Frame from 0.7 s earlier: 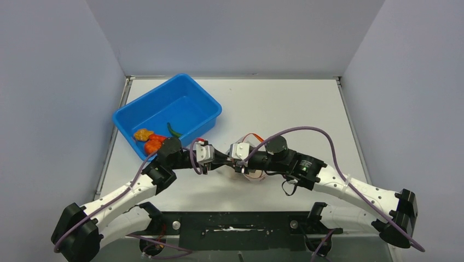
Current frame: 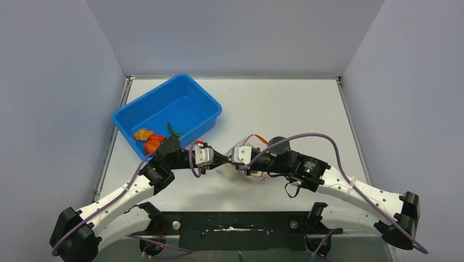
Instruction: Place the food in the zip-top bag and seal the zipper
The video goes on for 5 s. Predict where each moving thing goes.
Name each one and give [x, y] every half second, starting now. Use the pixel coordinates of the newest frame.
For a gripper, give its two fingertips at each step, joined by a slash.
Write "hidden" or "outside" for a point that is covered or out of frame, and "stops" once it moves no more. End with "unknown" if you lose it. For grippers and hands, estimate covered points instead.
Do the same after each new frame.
clear zip-top bag with red zipper and food: [245, 159] [246, 161] [246, 162] [245, 164] [244, 166] [241, 166] [238, 165] [242, 163] [256, 159] [272, 143] [278, 140]
robot's left gripper: [231, 159]/[231, 160] [230, 160]/[230, 161] [227, 157]/[227, 159] [231, 154]/[231, 168] [232, 160]/[232, 162] [224, 150]/[224, 152] [213, 145]/[213, 146] [211, 143]/[212, 144] [200, 123]/[209, 138] [194, 120]/[206, 134] [185, 118]/[201, 126]
robot's right gripper: [229, 160]/[229, 157] [234, 161]/[235, 158] [243, 157]/[244, 154] [244, 158]/[244, 155] [242, 159]/[242, 156] [251, 152]/[251, 150] [270, 150]/[271, 147] [280, 150]/[281, 148] [283, 133]/[285, 131] [311, 118]/[314, 118] [306, 105]/[322, 107]

